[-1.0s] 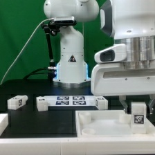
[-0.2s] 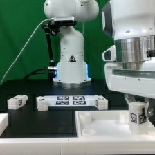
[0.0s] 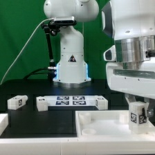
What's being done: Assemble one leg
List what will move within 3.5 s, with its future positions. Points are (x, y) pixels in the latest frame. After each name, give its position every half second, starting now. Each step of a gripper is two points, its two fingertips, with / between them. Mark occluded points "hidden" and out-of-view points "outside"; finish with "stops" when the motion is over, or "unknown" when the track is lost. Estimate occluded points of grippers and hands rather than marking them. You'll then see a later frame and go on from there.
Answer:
white table leg with tags: (138, 118) (139, 118) (139, 118) (139, 118) (138, 118) (133, 118) (129, 118) (126, 118)
white square tabletop: (115, 125) (115, 125) (115, 125) (115, 125) (114, 125) (110, 125) (106, 124) (104, 124)
gripper: (137, 112)/(146, 115) (128, 112)/outside (126, 114)/outside (124, 115)/(150, 112) (131, 114)/(143, 113) (130, 113)/(144, 114) (122, 112)/(135, 115) (116, 112)/(136, 116)

